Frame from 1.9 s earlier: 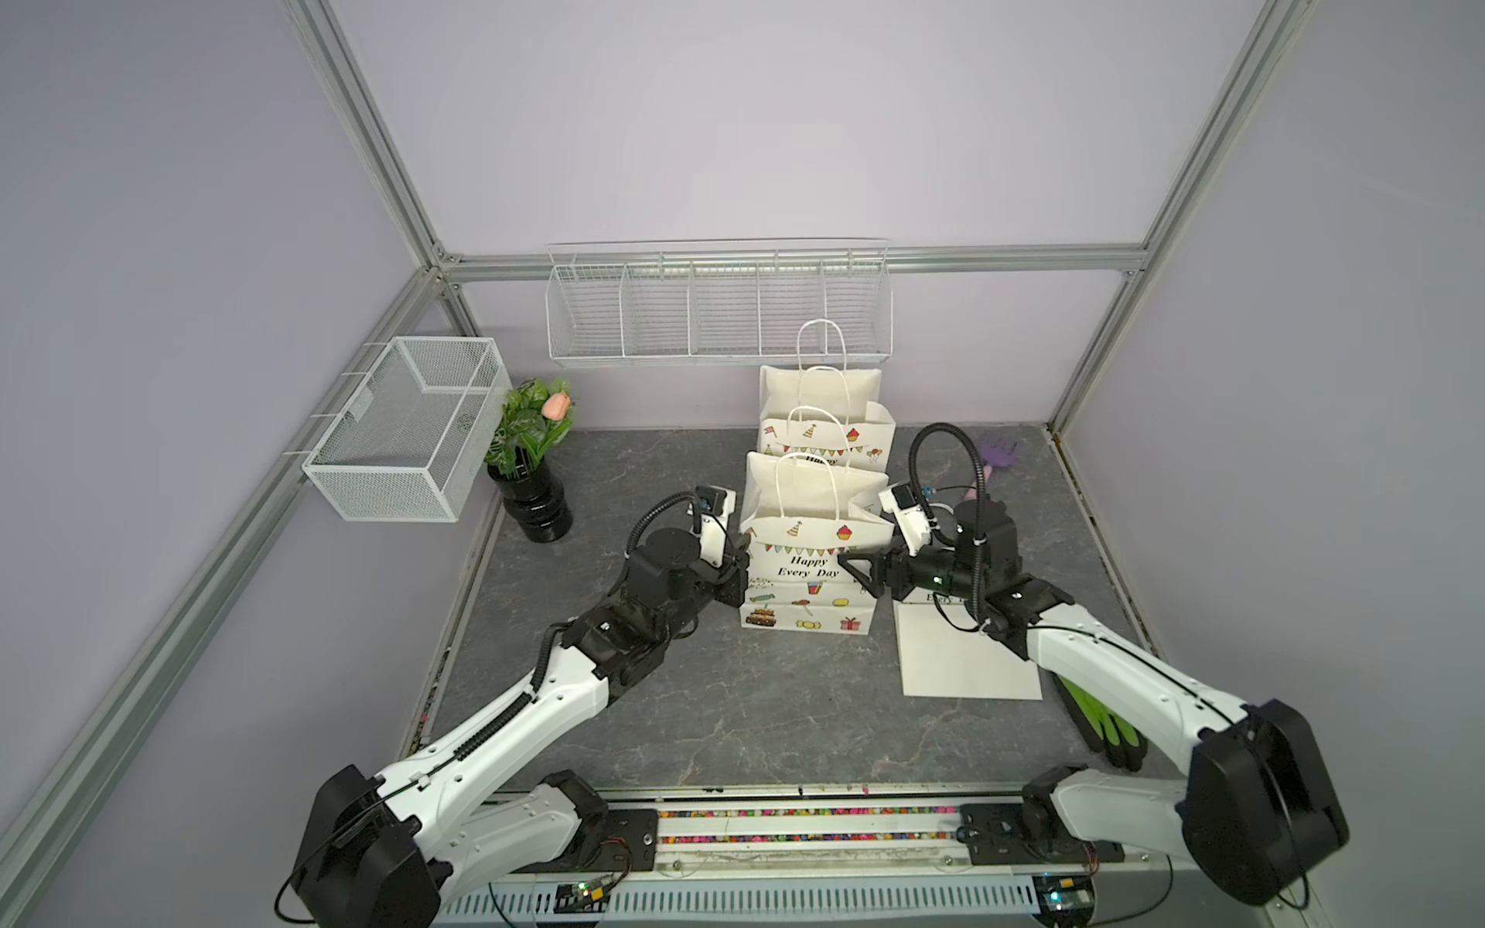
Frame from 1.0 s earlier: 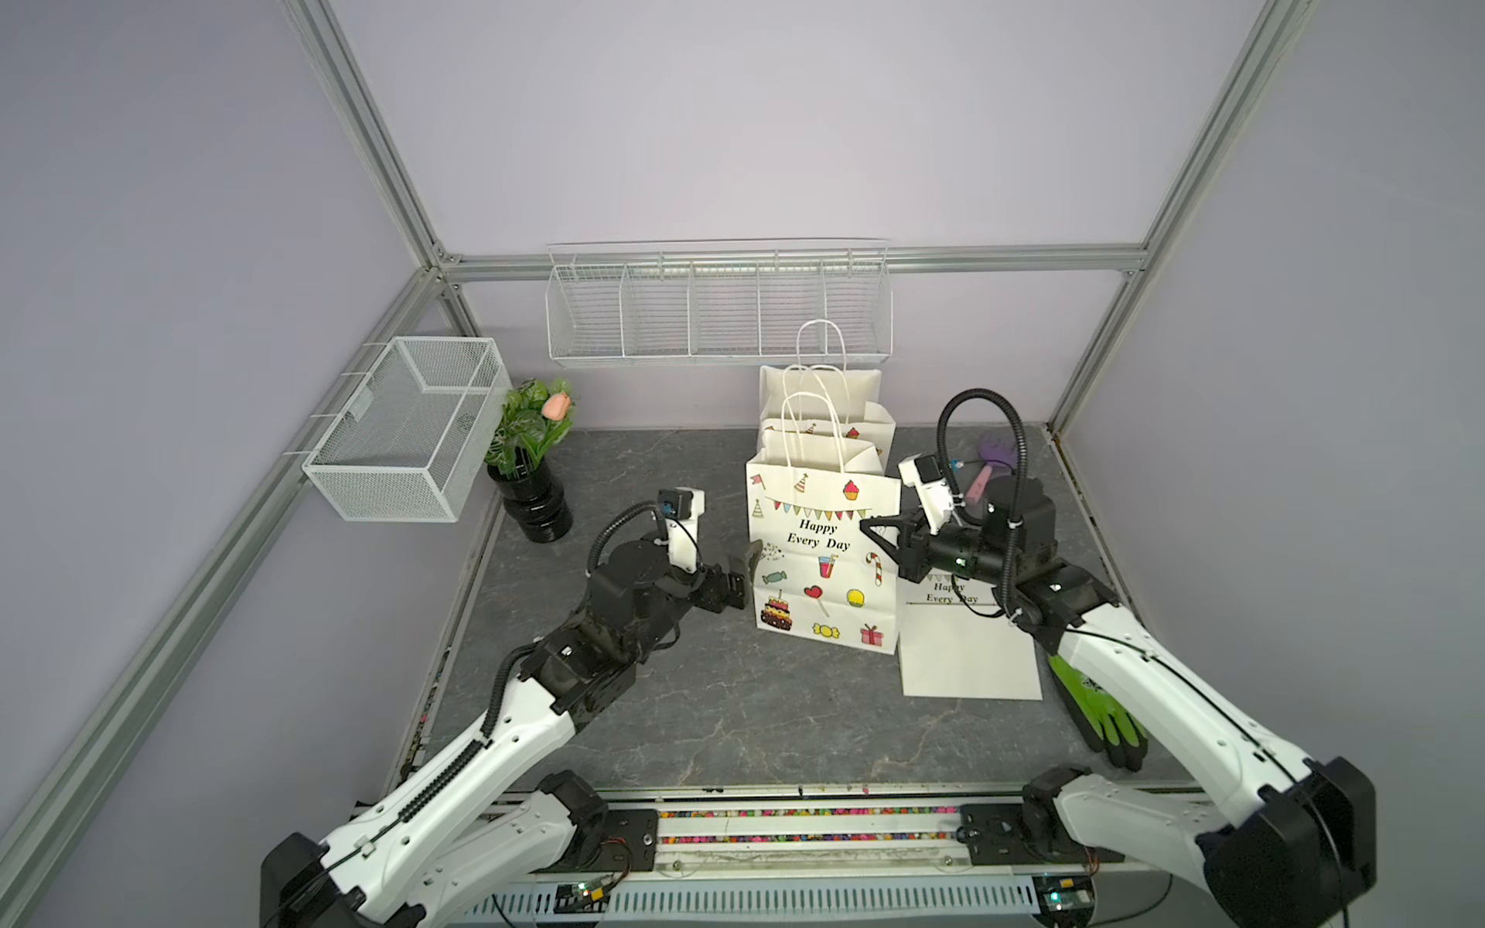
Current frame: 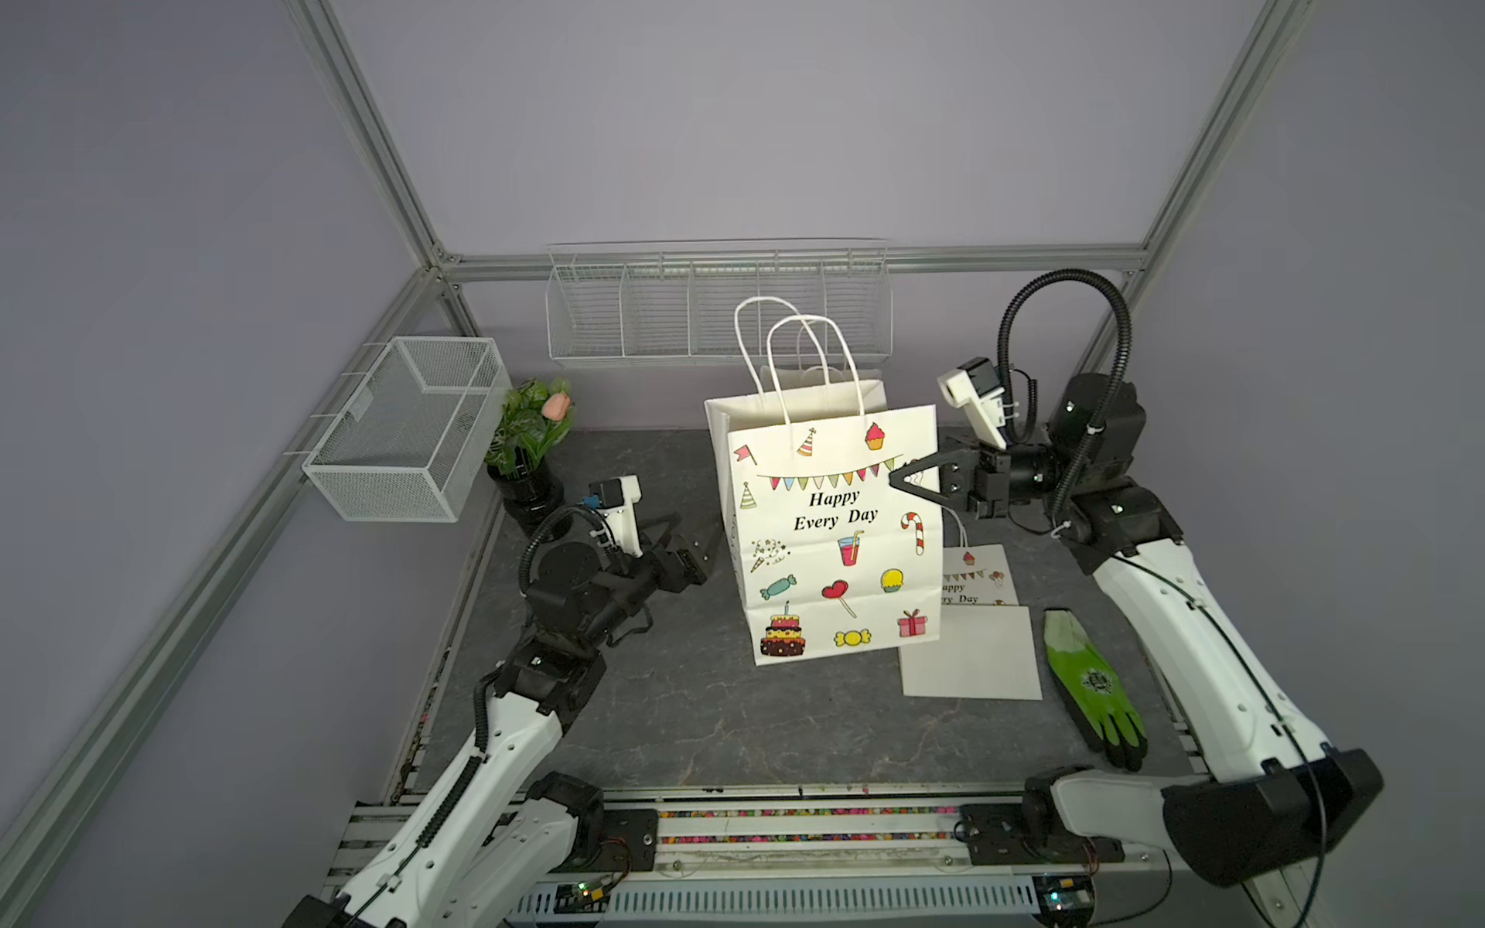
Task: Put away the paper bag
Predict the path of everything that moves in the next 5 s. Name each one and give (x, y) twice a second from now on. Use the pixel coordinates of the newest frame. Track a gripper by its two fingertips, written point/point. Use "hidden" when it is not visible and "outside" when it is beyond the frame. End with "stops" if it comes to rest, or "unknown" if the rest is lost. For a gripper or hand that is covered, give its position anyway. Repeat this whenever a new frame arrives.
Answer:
white printed paper gift bag: (828, 513) (816, 515) (814, 525) (824, 527) (832, 511) (835, 512) (836, 523) (832, 538) (828, 553) stops
robot's left gripper: (678, 515)/(721, 517) (703, 515)/(734, 530) (707, 511)/(732, 531) (724, 538)/(746, 566) (737, 552)/(763, 572) (741, 536)/(763, 550) (727, 502)/(752, 531) (717, 519)/(732, 563) (719, 521)/(726, 587) (735, 508)/(746, 556) (741, 508)/(750, 536)

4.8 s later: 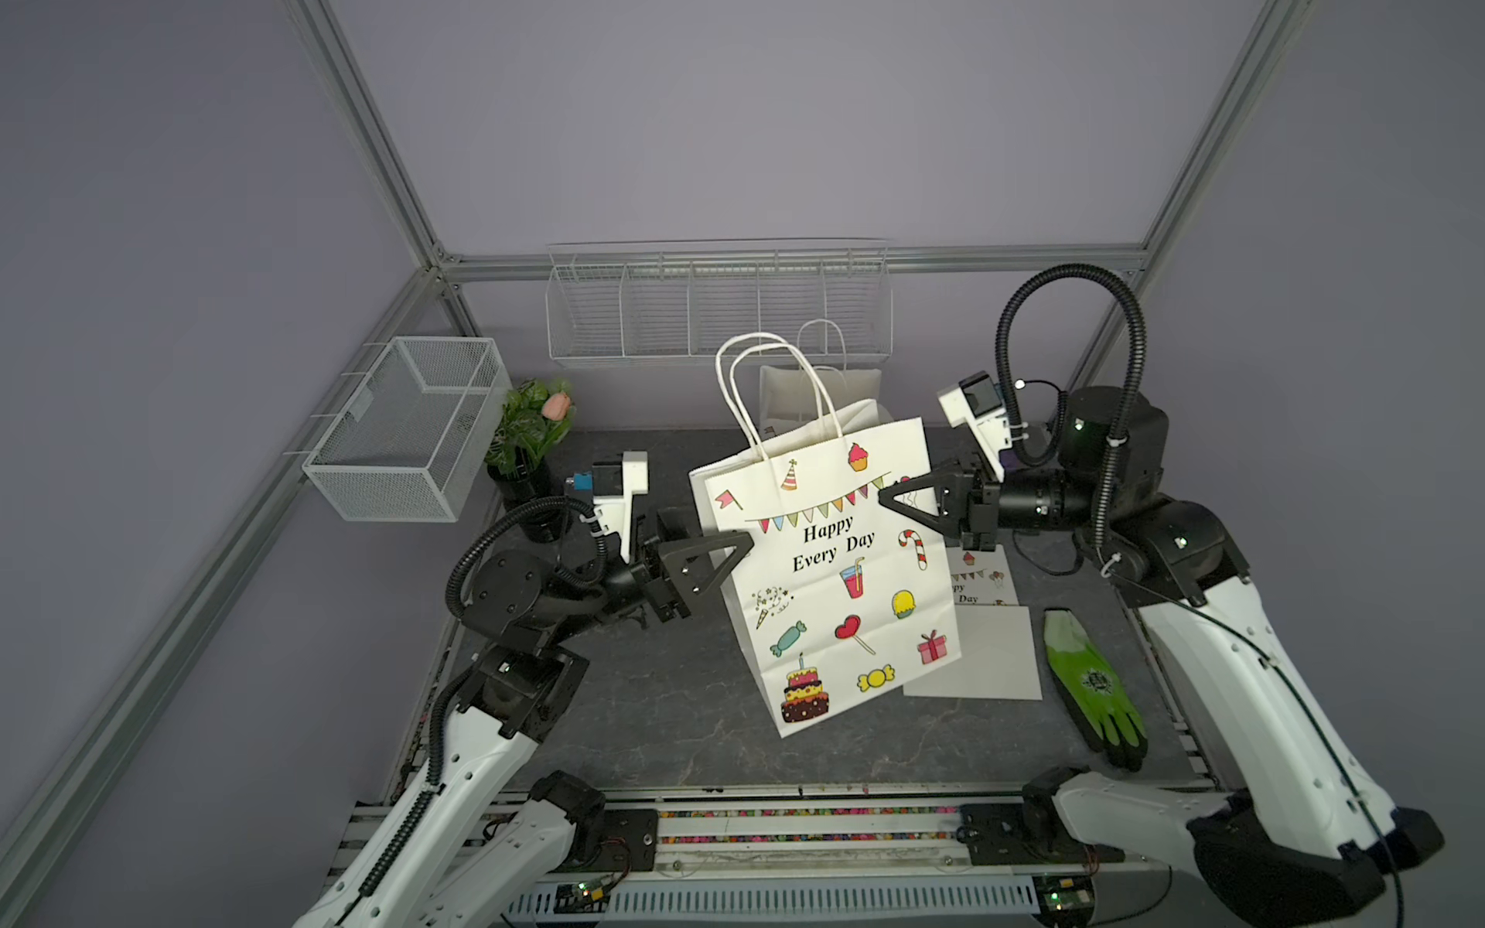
white printed paper gift bag: (828, 557) (826, 559) (828, 570) (836, 571) (835, 571) (832, 572) (803, 575) (808, 577) (810, 574) (813, 558) (823, 543)
robot's left gripper: (739, 509)/(749, 539) (744, 507)/(753, 532) (748, 508)/(756, 526) (748, 510)/(754, 523) (750, 508)/(754, 516) (752, 509)/(752, 510) (749, 509)/(750, 509) (749, 492)/(749, 492) (747, 476)/(747, 476) (755, 458)/(755, 459) (757, 452)/(750, 474)
robot's right gripper: (878, 494)/(878, 493) (871, 503)/(872, 502) (868, 508)/(869, 507) (876, 507)/(877, 506) (872, 512)/(873, 511) (876, 510)/(877, 509) (915, 500)/(942, 472) (938, 502)/(932, 476) (909, 545)/(903, 506) (874, 564)/(868, 544) (872, 540)/(872, 539)

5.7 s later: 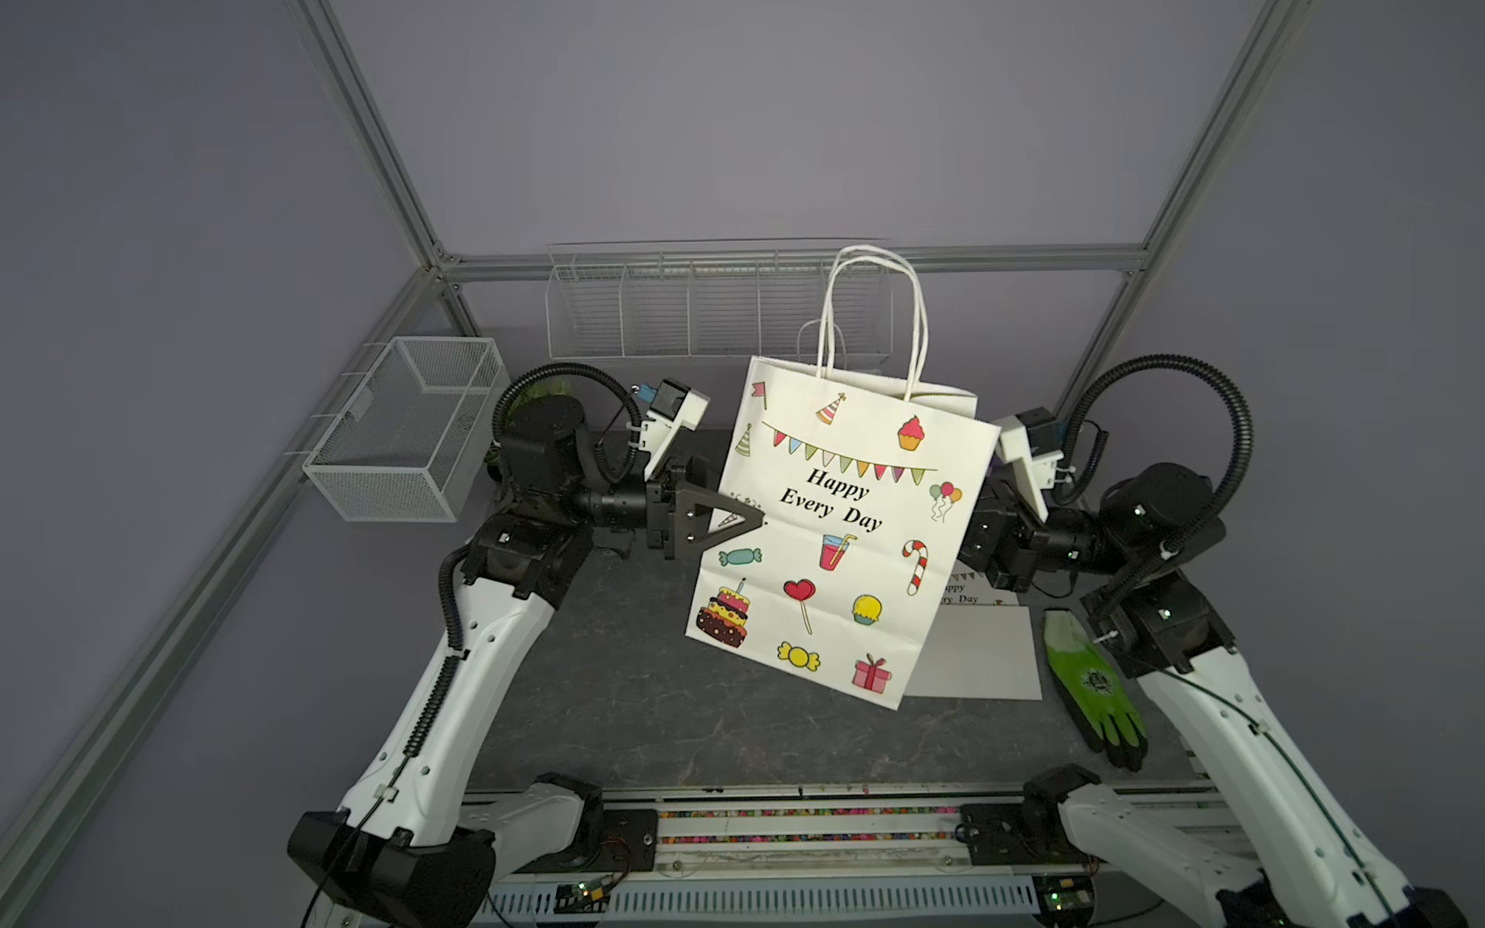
robot's left gripper: (761, 490)/(758, 520) (773, 488)/(770, 514) (767, 498)/(766, 502) (767, 498)/(767, 499) (764, 482)/(764, 482) (764, 481)/(763, 481) (763, 479)/(763, 479) (774, 482)/(772, 485) (773, 500)/(772, 503) stops
robot's right gripper: (909, 521)/(908, 520) (901, 535)/(900, 534) (900, 533)/(899, 529) (929, 554)/(919, 510) (929, 581)/(925, 524) (957, 552)/(970, 506) (910, 571)/(903, 531) (885, 550)/(882, 537) (902, 530)/(899, 508) (879, 521)/(877, 504) (926, 523)/(927, 482)

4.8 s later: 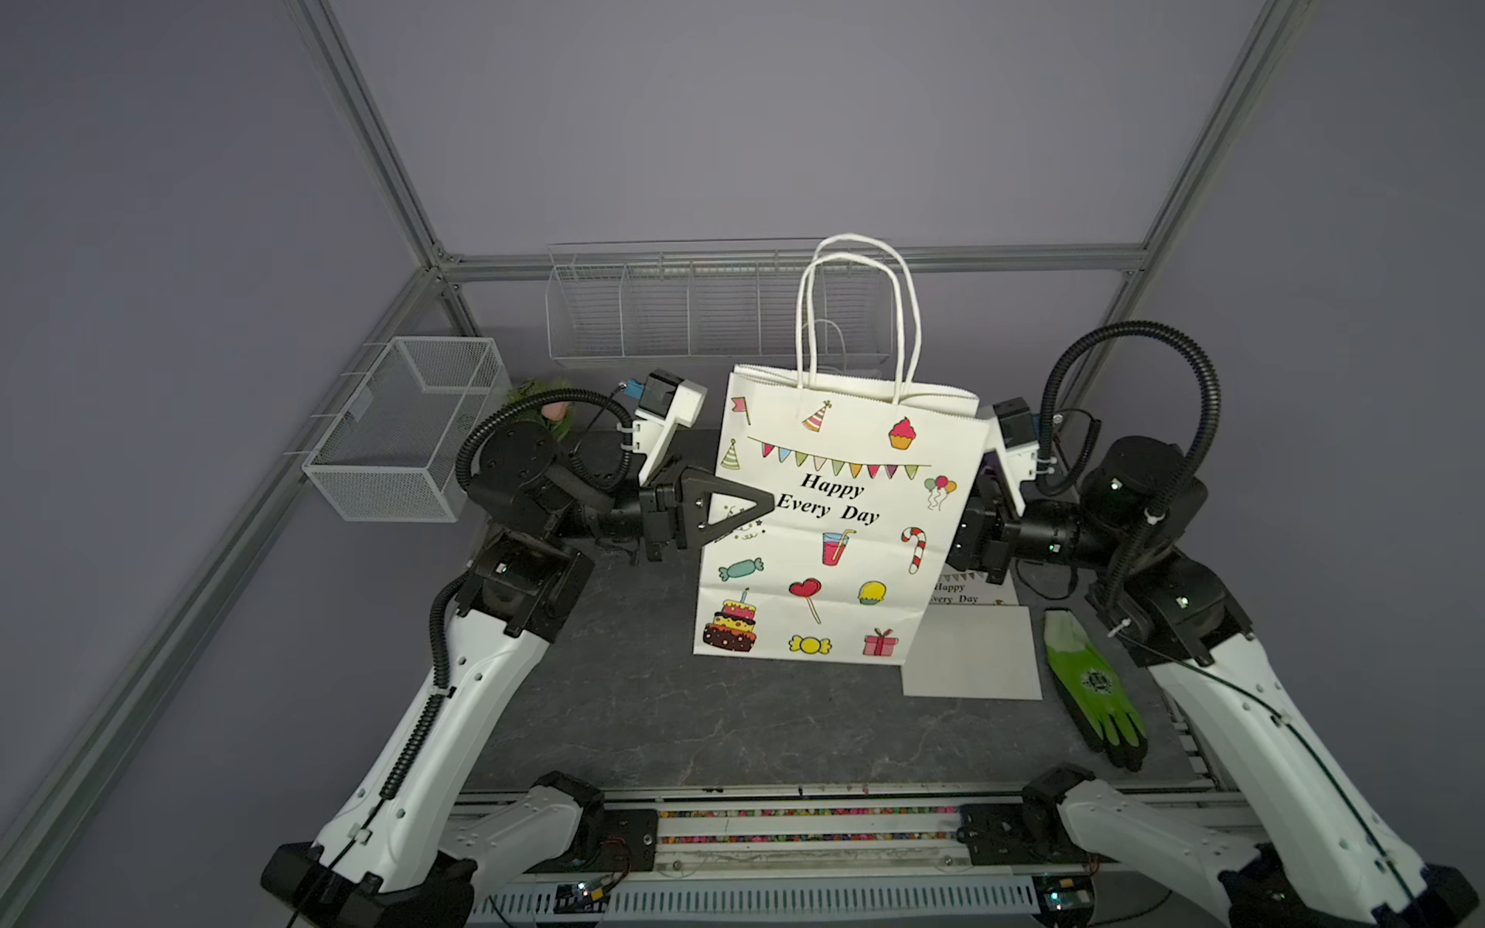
white printed paper gift bag: (835, 499) (826, 526) (819, 524) (819, 521) (817, 516) (820, 517) (831, 501) (832, 463) (817, 450) (800, 462) (792, 475)
robot's left gripper: (771, 503)/(771, 504) (758, 515)/(758, 515) (755, 517)/(755, 517) (755, 512)/(755, 512) (756, 502)/(756, 502) (751, 484)/(752, 489) (707, 475)/(724, 496) (679, 485)/(707, 510) (706, 472)/(721, 506) (711, 490)/(724, 527) (715, 502)/(720, 517)
robot's right gripper: (888, 515)/(888, 498) (945, 539)/(931, 489) (935, 571)/(905, 506) (889, 535)/(884, 504) (855, 547)/(853, 513) (851, 544)/(851, 531) (872, 522)/(873, 521) (885, 499)/(884, 498) (870, 447)/(869, 446) (845, 477)/(841, 475) (854, 501)/(841, 493)

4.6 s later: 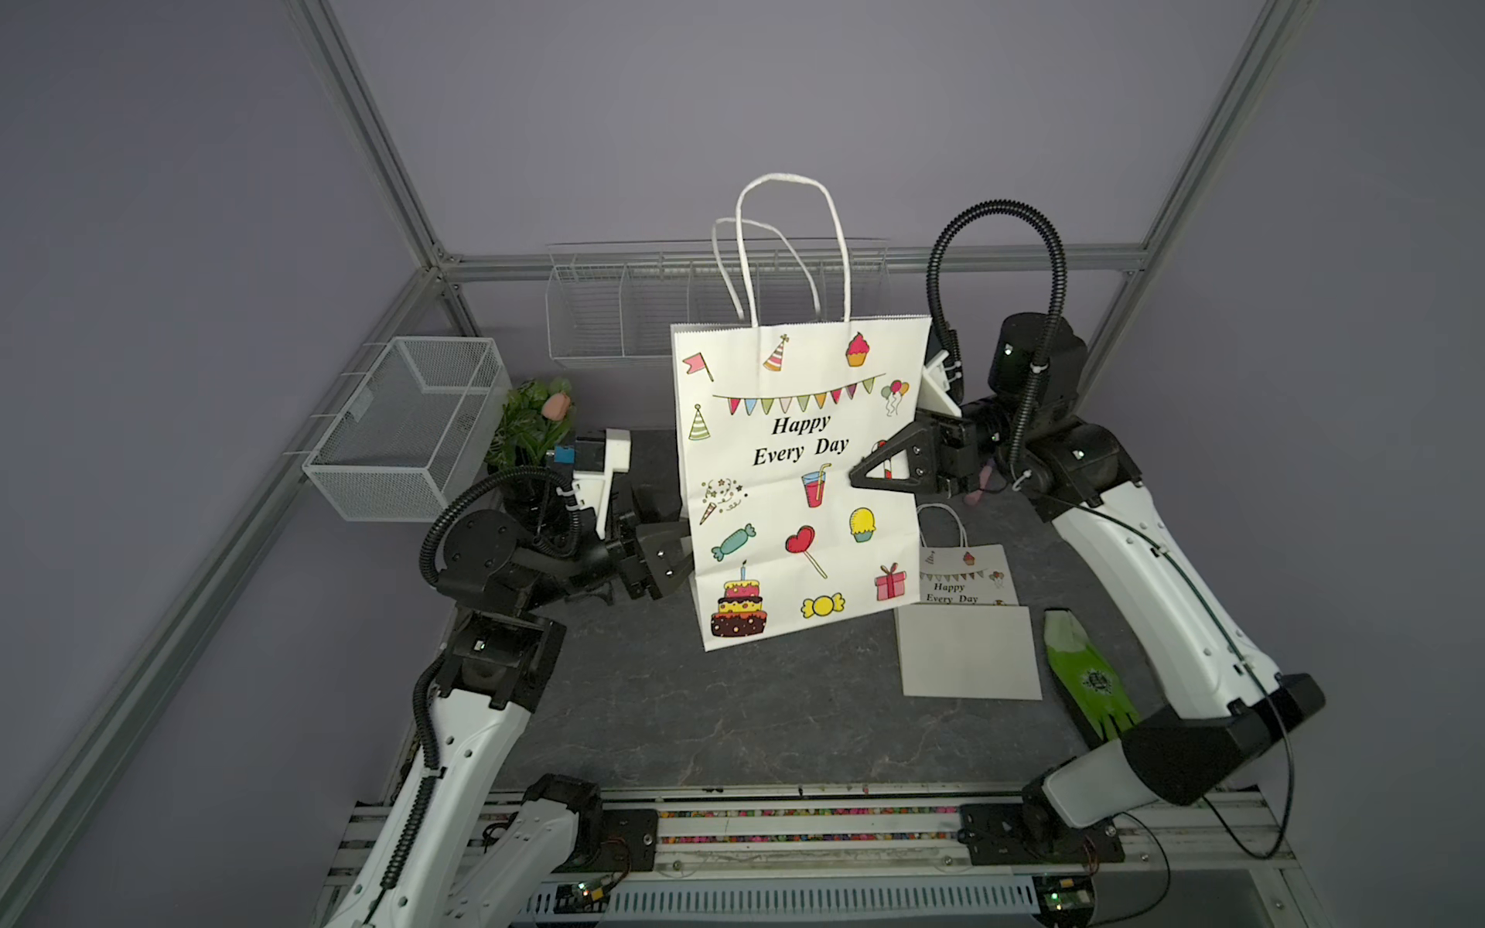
white printed paper gift bag: (801, 464) (791, 477) (795, 479) (799, 467) (802, 472) (807, 490) (817, 497) (837, 492) (847, 485) (846, 480) (843, 471)
robot's left gripper: (711, 492)/(723, 527) (715, 502)/(720, 517) (719, 514)/(719, 514) (722, 510)/(722, 510) (725, 510)/(725, 510) (731, 512)/(735, 524) (722, 499)/(736, 537) (662, 428)/(680, 462) (741, 473)/(752, 519) (745, 492)/(750, 514) (772, 523)/(777, 543)
robot's right gripper: (849, 481)/(844, 478) (852, 503)/(838, 495) (845, 507)/(814, 489) (869, 494)/(838, 462) (845, 503)/(841, 483) (849, 497)/(850, 491) (859, 496)/(859, 495) (895, 500)/(895, 499) (894, 497)/(893, 496) (895, 495)/(894, 493) (895, 482)/(894, 481)

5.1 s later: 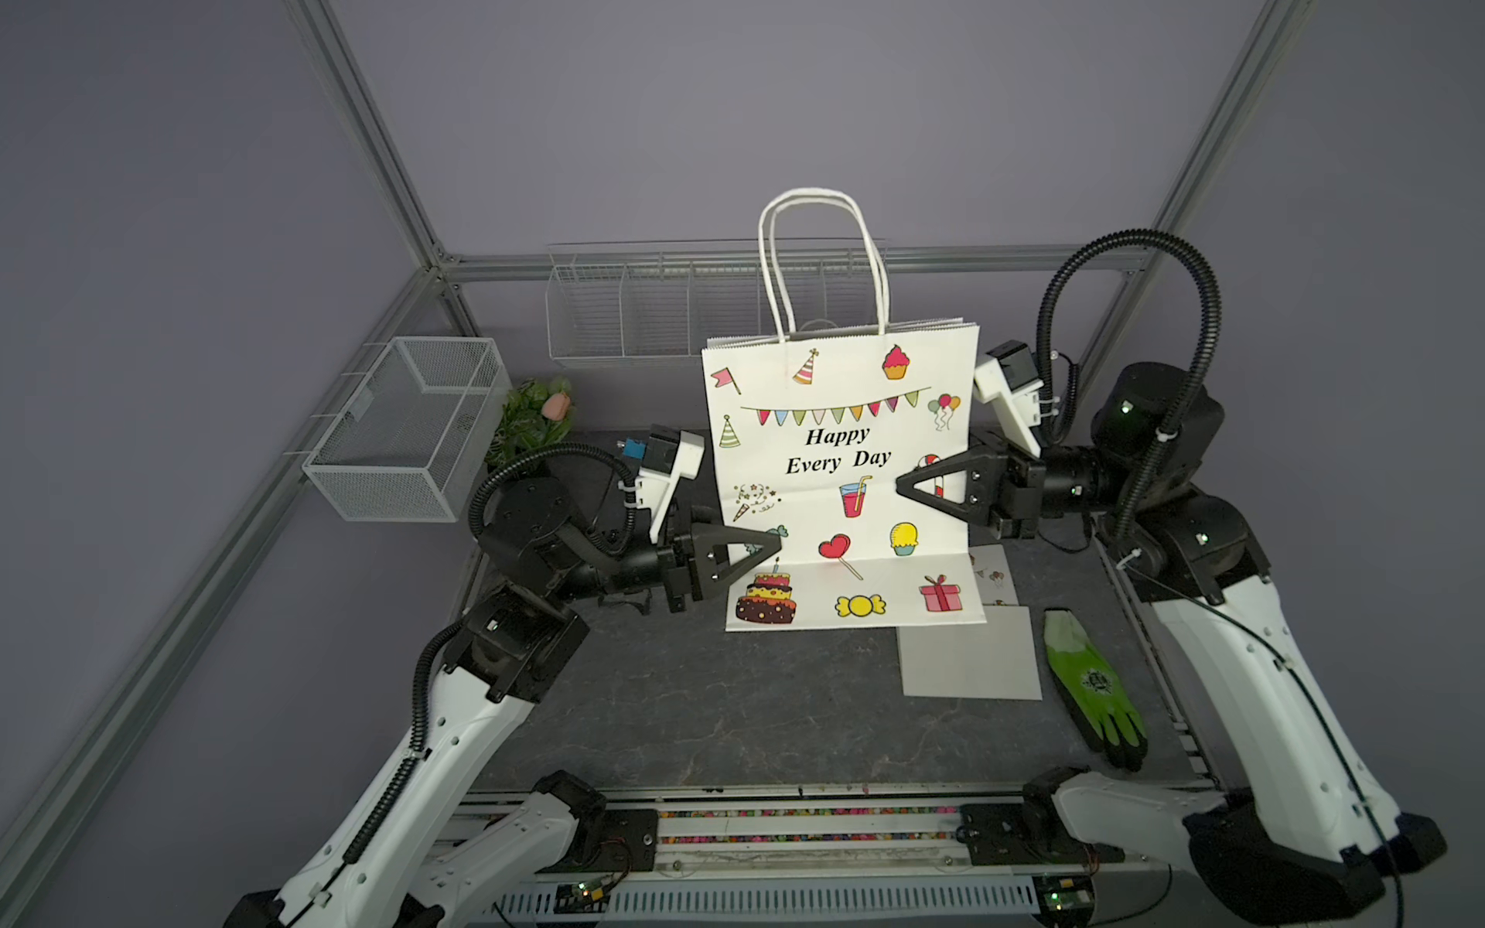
white printed paper gift bag: (842, 469) (835, 457) (838, 490) (849, 480) (861, 471) (868, 418) (854, 419) (840, 421) stops
robot's left gripper: (774, 528)/(778, 542) (775, 545)/(776, 545) (768, 573)/(768, 573) (776, 564)/(776, 564) (748, 513)/(767, 559) (692, 493)/(728, 529) (707, 492)/(740, 521) (737, 486)/(766, 514) (740, 490)/(763, 526) (740, 480)/(758, 542) (728, 473)/(760, 525)
robot's right gripper: (897, 484)/(896, 483) (907, 513)/(893, 487) (903, 559)/(886, 516) (896, 558)/(889, 544) (897, 544)/(896, 543) (900, 495)/(900, 494) (881, 449)/(881, 449) (855, 483)/(855, 483) (869, 506)/(869, 506) stops

